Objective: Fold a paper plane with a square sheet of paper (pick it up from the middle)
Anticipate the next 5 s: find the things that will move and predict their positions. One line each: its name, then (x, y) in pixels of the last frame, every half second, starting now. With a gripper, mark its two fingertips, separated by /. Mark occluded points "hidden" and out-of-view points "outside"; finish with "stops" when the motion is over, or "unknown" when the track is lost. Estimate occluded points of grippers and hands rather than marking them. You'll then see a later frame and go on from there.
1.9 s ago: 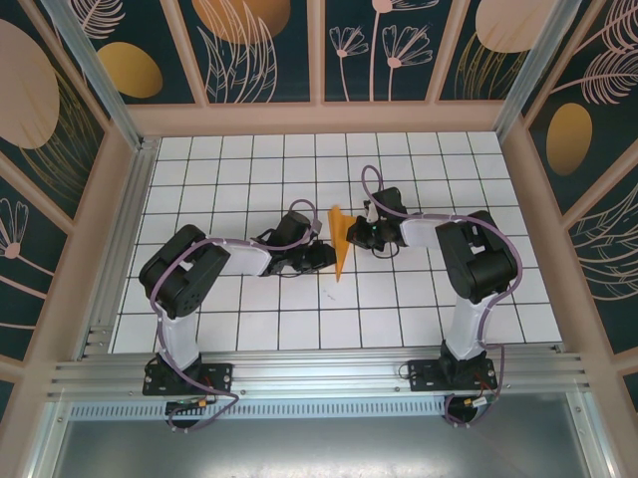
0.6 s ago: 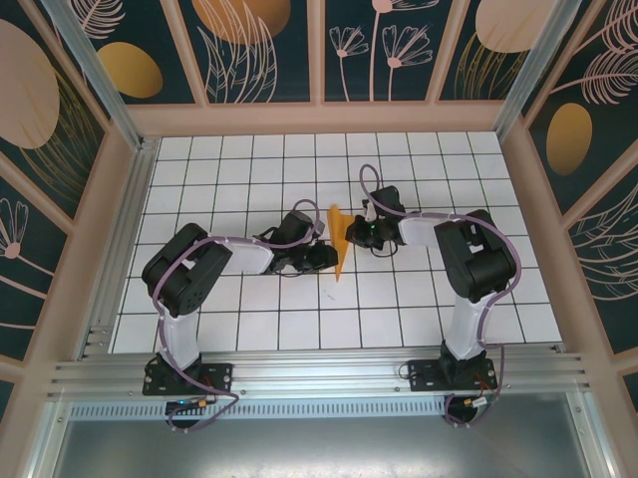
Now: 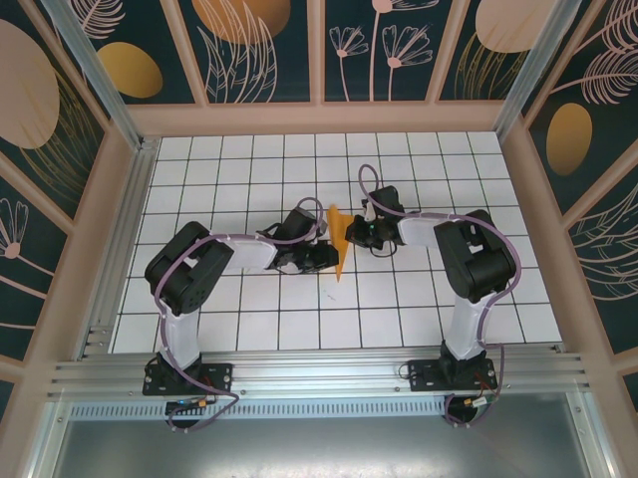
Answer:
robot's left gripper: (333, 264)/(338, 262) (333, 264)/(337, 263) (333, 264)/(339, 263) (333, 264)/(339, 263) (330, 263)/(336, 262) (335, 248)/(339, 246) (341, 249)/(345, 247) (342, 252)/(346, 250) (344, 254)/(348, 252) stops

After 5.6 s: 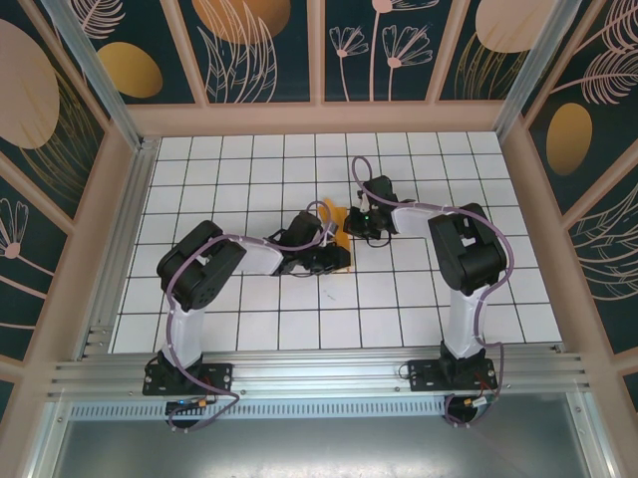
robot's left gripper: (348, 265)/(352, 264) (349, 266)/(354, 265) (348, 269)/(354, 267) (334, 244)/(337, 242) (340, 249)/(342, 247) stops
robot's right gripper: (346, 230)/(347, 230) (346, 230)/(347, 230) (346, 230)/(347, 230) (346, 230)/(347, 230) (345, 230)/(346, 230) (345, 230)/(345, 230) (345, 230)/(346, 230) (346, 234)/(351, 235) (351, 240)/(352, 240) (343, 261)/(344, 261) (344, 263)/(345, 263)

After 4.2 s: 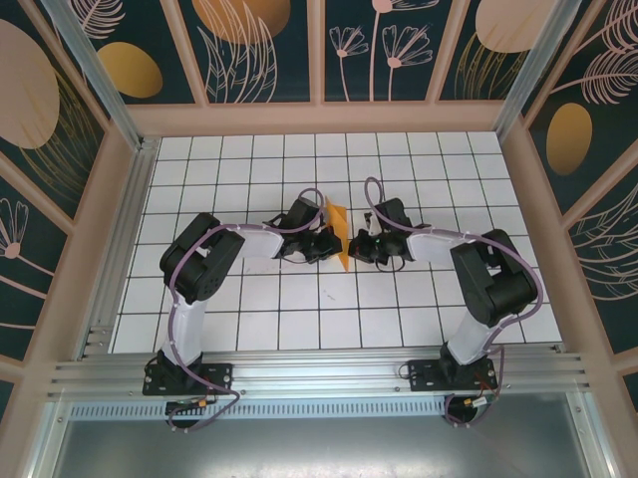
robot's left gripper: (341, 251)/(341, 250) (340, 251)/(341, 250) (341, 241)/(345, 239) (337, 234)/(341, 232) (335, 236)/(341, 234) (331, 236)/(336, 233) (326, 229)/(332, 227) (328, 226)/(333, 223) (327, 211)/(333, 207) (318, 197)/(325, 194) (307, 196)/(314, 193)

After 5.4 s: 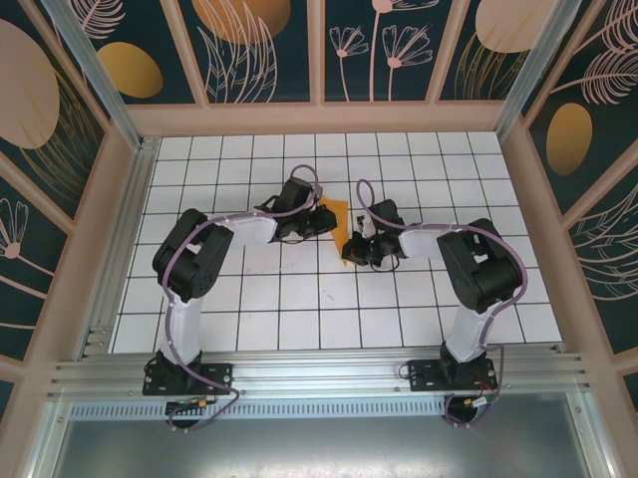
robot's left gripper: (332, 225)/(335, 224) (326, 220)/(328, 219) (326, 220)/(328, 219) (326, 220)/(328, 219) (326, 220)/(328, 219) (327, 218)/(331, 216) (313, 188)/(330, 183) (326, 219)/(342, 217) (332, 216)/(344, 215) (333, 220)/(334, 220) (324, 230)/(324, 229)
robot's right gripper: (343, 258)/(343, 258) (342, 258)/(343, 258) (335, 234)/(335, 234) (335, 245)/(335, 246) (341, 260)/(341, 260) (355, 266)/(359, 267) (364, 215)/(390, 229) (377, 211)/(403, 227) (379, 216)/(405, 232) (379, 216)/(406, 232) (353, 217)/(377, 228)

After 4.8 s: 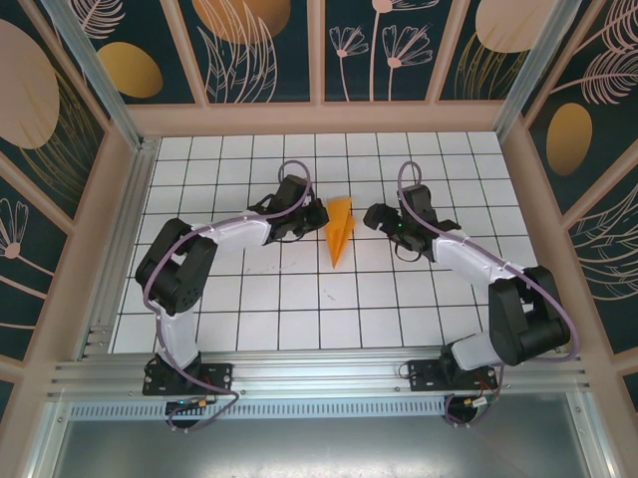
orange paper plane: (338, 227) (332, 242) (331, 242) (329, 241) (328, 242) (326, 245) stops
robot's left gripper: (326, 218)/(326, 218) (321, 232)/(322, 232) (317, 232)/(319, 231) (317, 232)/(318, 232) (316, 233)/(317, 233) (311, 239)/(315, 237) (310, 235)/(314, 233) (310, 241)/(313, 239) (313, 248)/(313, 248) stops
robot's right gripper: (371, 218)/(396, 232) (334, 227)/(352, 234) (322, 247)/(334, 250) (328, 238)/(341, 241) (339, 238)/(340, 238) (335, 244)/(338, 245) (334, 245)/(339, 246) (334, 245)/(338, 246) (332, 238)/(333, 238) (325, 245)/(334, 248) (320, 250)/(331, 252)

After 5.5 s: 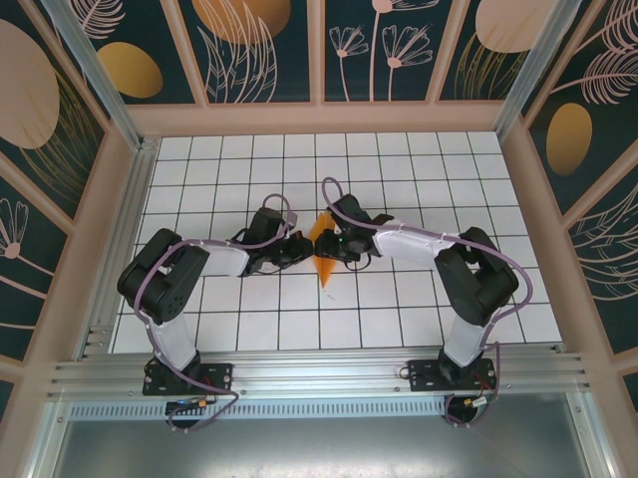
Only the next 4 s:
orange paper plane: (322, 245) (322, 245) (322, 245) (324, 240) (329, 226) (335, 213) (337, 203) (334, 202) (332, 200)
robot's left gripper: (315, 251)/(315, 251) (293, 234)/(293, 233) (282, 234)/(283, 234) (279, 236)/(279, 236) (274, 234)/(274, 234) (274, 234)/(274, 234) (274, 234)/(274, 234) (273, 235)/(274, 234) (255, 216)/(259, 214)
robot's right gripper: (319, 252)/(330, 254) (318, 251)/(332, 254) (320, 253)/(329, 255) (325, 254)/(328, 255) (337, 218)/(338, 218) (337, 212)/(343, 211) (335, 215)/(343, 215) (333, 214)/(342, 213) (326, 174)/(353, 175)

